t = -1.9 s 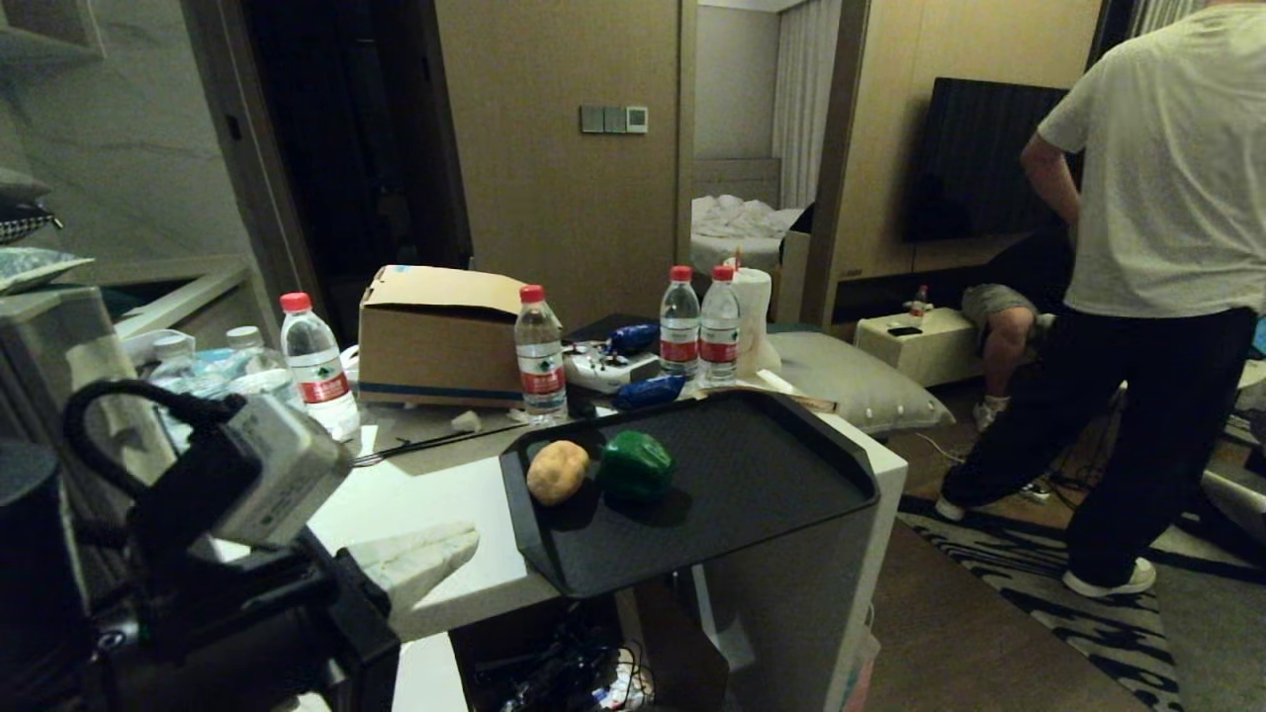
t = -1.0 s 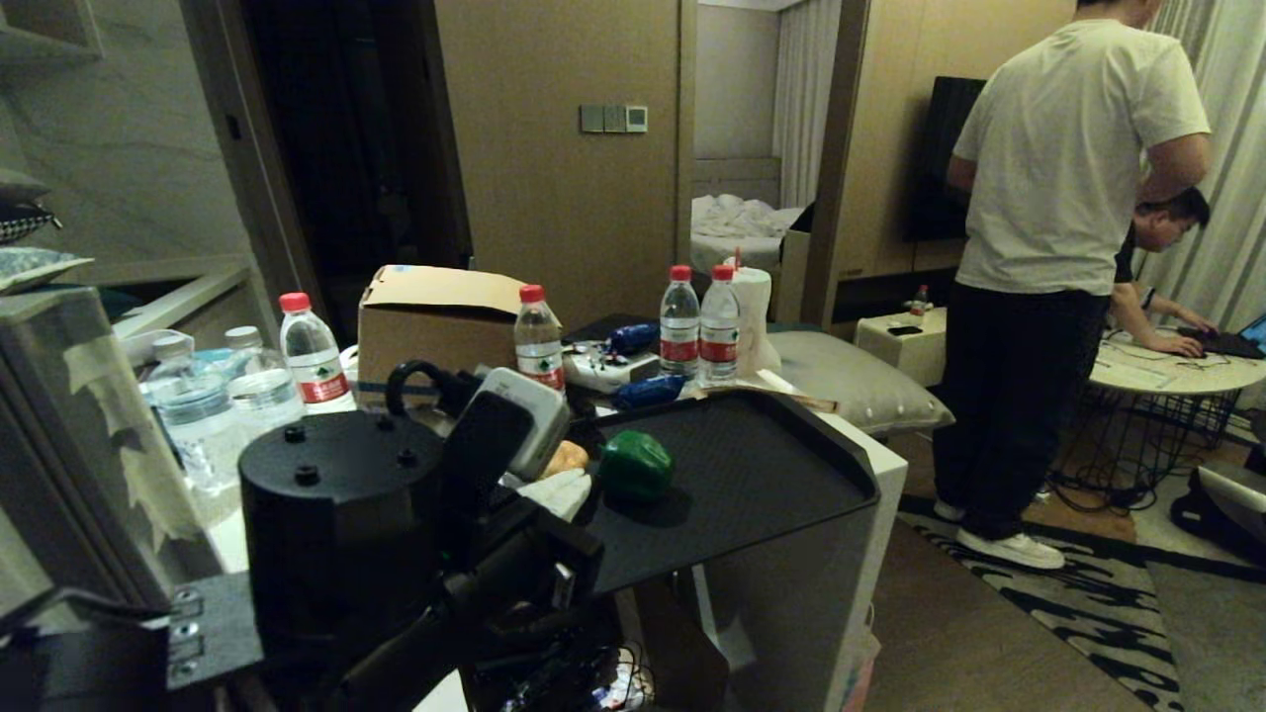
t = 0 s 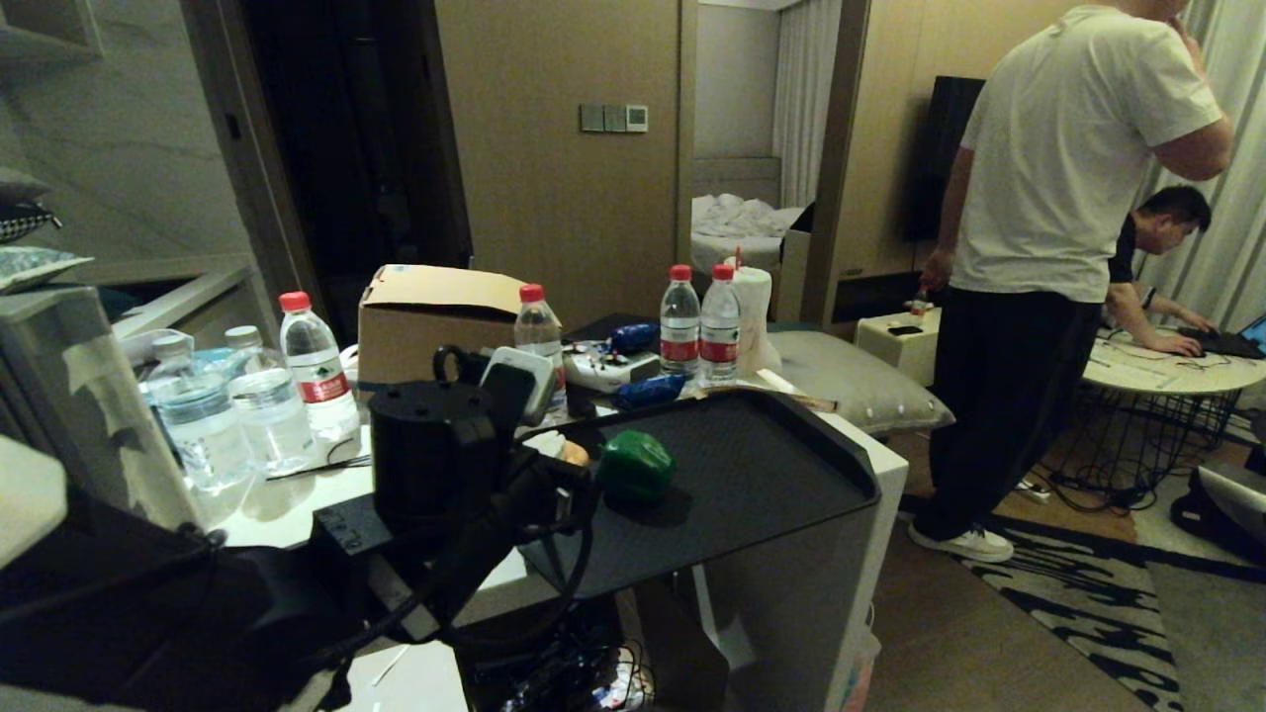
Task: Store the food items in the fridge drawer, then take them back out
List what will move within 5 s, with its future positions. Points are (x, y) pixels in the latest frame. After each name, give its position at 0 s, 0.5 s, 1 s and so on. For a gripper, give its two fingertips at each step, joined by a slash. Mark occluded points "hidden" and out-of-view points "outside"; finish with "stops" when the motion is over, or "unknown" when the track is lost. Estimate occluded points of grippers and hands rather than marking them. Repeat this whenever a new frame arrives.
brown potato: (558, 471) hidden hidden hidden hidden hidden (556, 471) (548, 474) (541, 477) stops
robot's left gripper: (539, 434)/(542, 436) (547, 422)/(550, 423) (536, 415)/(561, 422) (515, 411)/(579, 427) (499, 413)/(575, 430) (488, 416)/(568, 433) (476, 423)/(557, 440) (473, 448)/(553, 469) (485, 449)/(567, 472) (477, 471)/(558, 498) (483, 473)/(555, 496)

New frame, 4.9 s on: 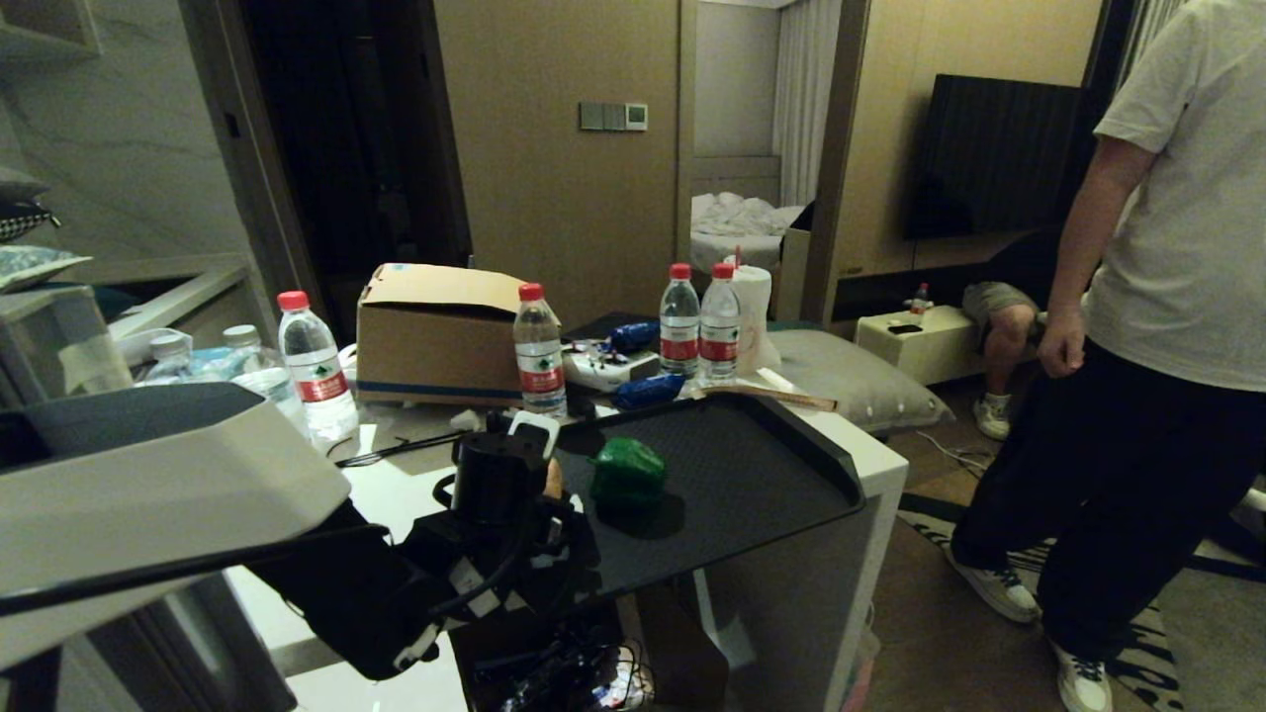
brown potato: (534, 481) (533, 476) (526, 454) (507, 404) (421, 373) (208, 418) (68, 583) hidden hidden hidden hidden
robot's left gripper: (479, 472)/(559, 497) (496, 476)/(543, 492) (492, 455)/(542, 470) (474, 404)/(530, 418) (403, 355)/(471, 373) (200, 407)/(286, 425) outside/(66, 609) outside outside outside outside
robot's right gripper: outside outside outside outside outside outside outside outside outside outside (1249, 519)/(1252, 519)

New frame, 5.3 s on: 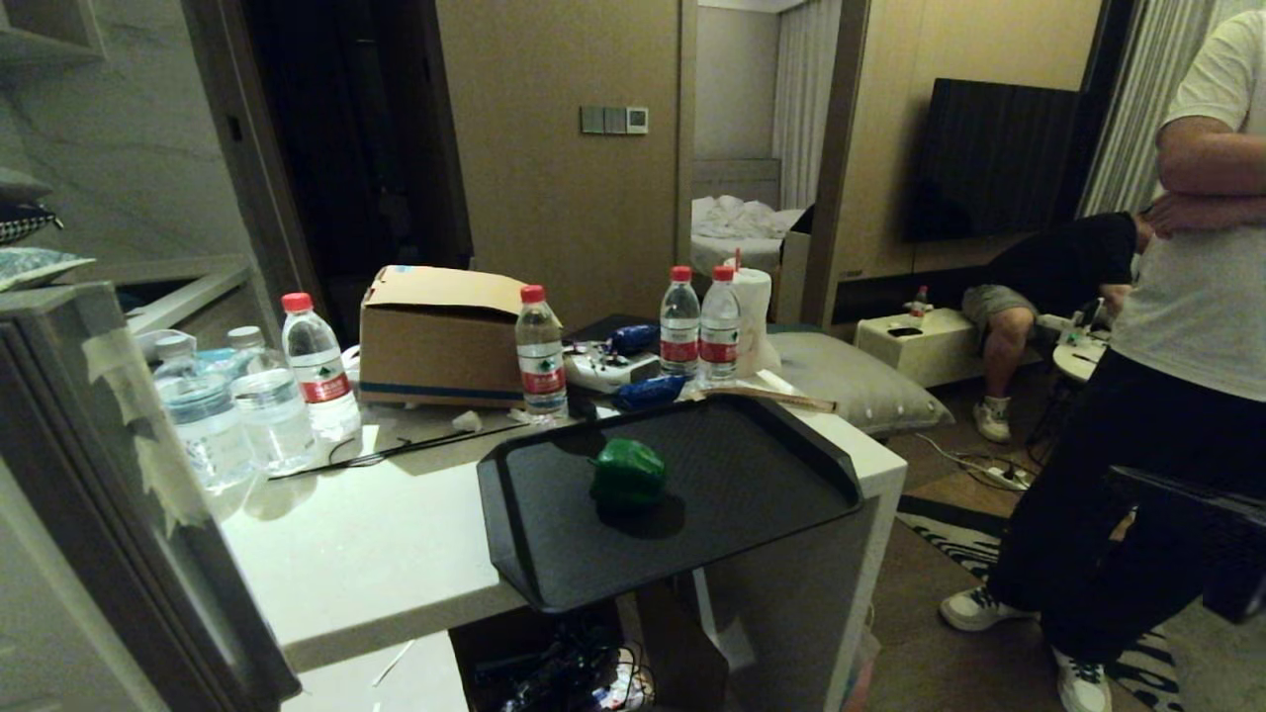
robot's right gripper: (1102, 462)/(1104, 462) (896, 446)/(898, 446) (773, 452)/(820, 433) (676, 489)/(747, 452) (664, 527)/(739, 478) (702, 469)/(776, 435) (672, 457)/(740, 422) (652, 450)/(712, 413) (634, 440)/(693, 405) (624, 442)/(681, 407) (612, 444)/(671, 406)

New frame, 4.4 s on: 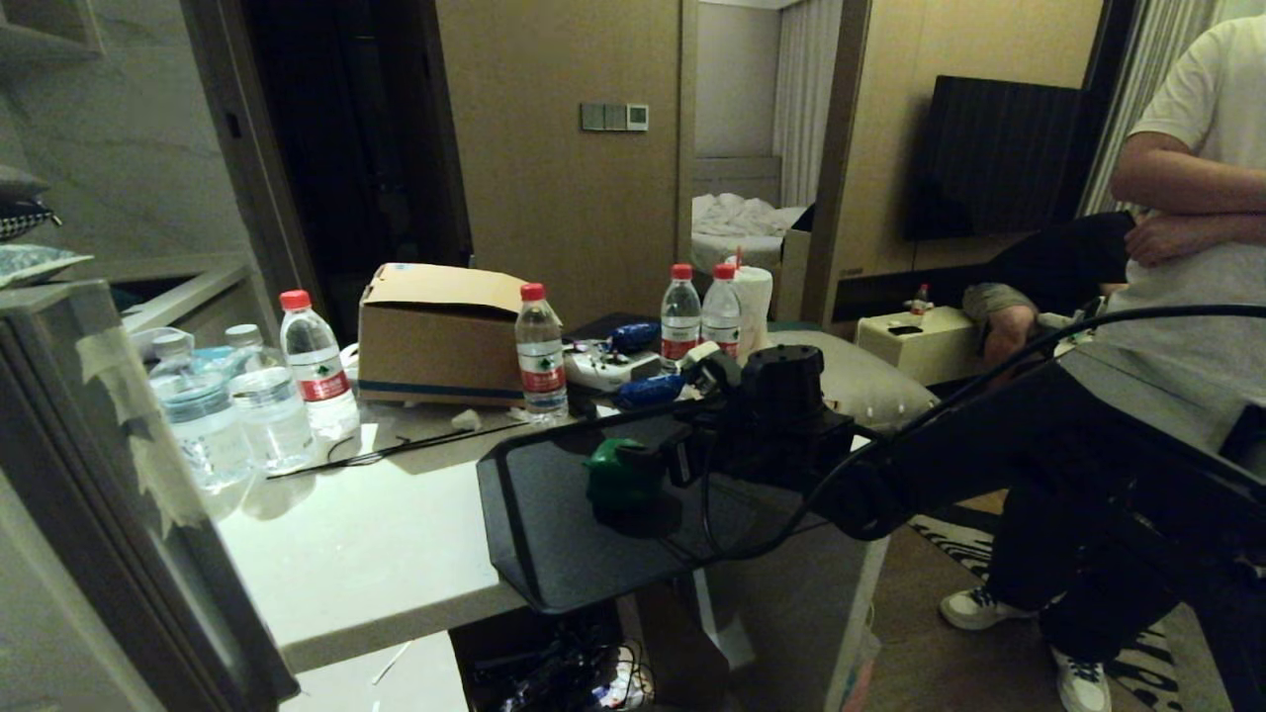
green bell pepper: (623, 475) (627, 473) (631, 472) (634, 470) (635, 468) (636, 466) (641, 463) (652, 465) (796, 502) (1068, 559) (1207, 689)
robot's right gripper: (624, 442)/(682, 407) (614, 446)/(673, 408) (611, 444)/(670, 407) (614, 456)/(671, 419) (613, 462)/(670, 426) (609, 463)/(666, 427) (617, 461)/(655, 436) (624, 458)/(660, 435) (710, 502)/(751, 471) (997, 526)/(1056, 499) outside

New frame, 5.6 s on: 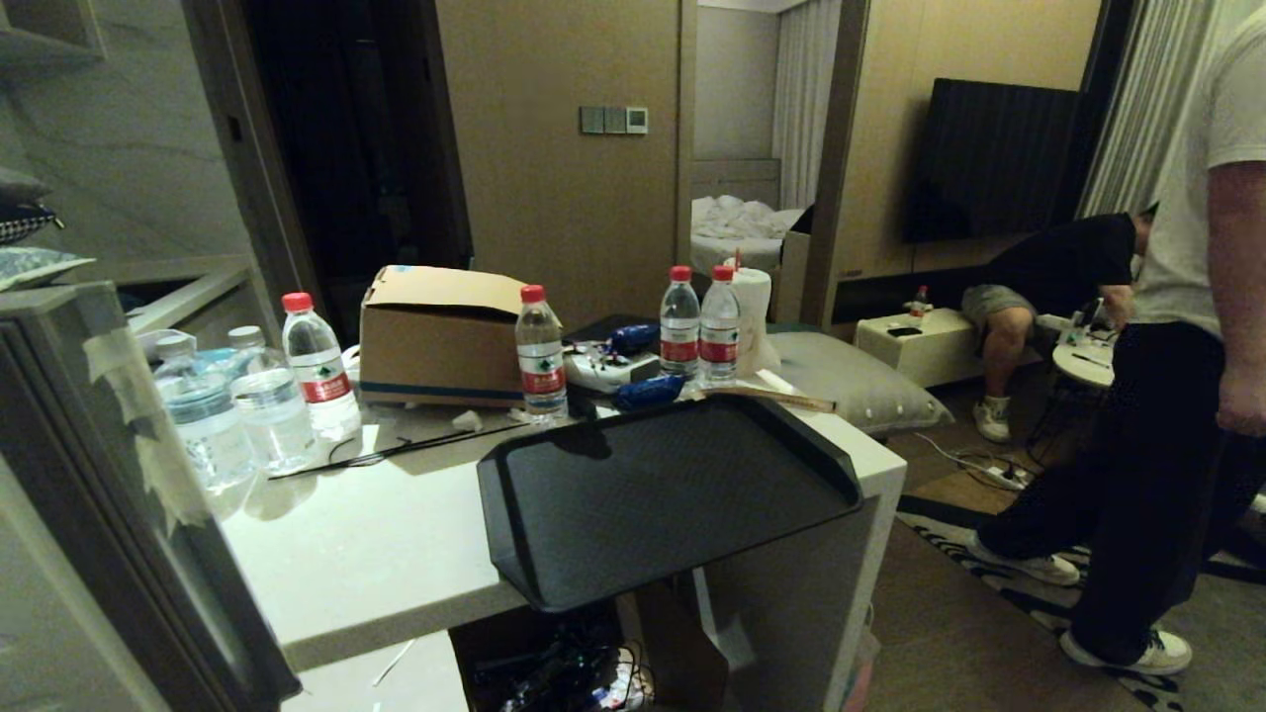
black plastic tray: (665, 496) (747, 501) (830, 505) (957, 542) (1115, 601) (1215, 637) hidden hidden hidden hidden hidden

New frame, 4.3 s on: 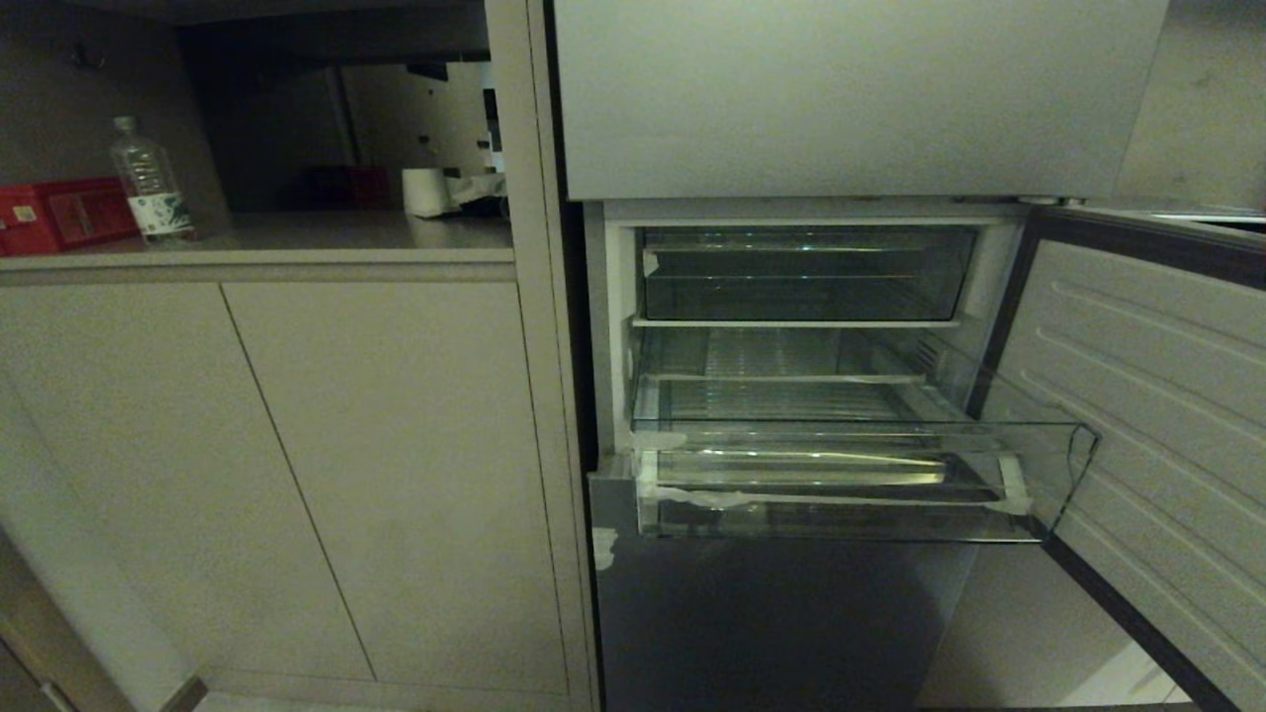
brown potato: hidden hidden hidden (380, 351) (498, 325) (594, 311) (642, 319) (729, 371) (858, 451) (937, 473) (948, 475)
robot's left gripper: outside outside (110, 577)/(158, 596) (365, 369)/(404, 364) (499, 343)/(535, 341) (567, 336)/(603, 336) (619, 337)/(656, 339) (631, 345)/(682, 349) (617, 335)/(680, 338) (570, 283)/(574, 283) (98, 213)/(103, 212)

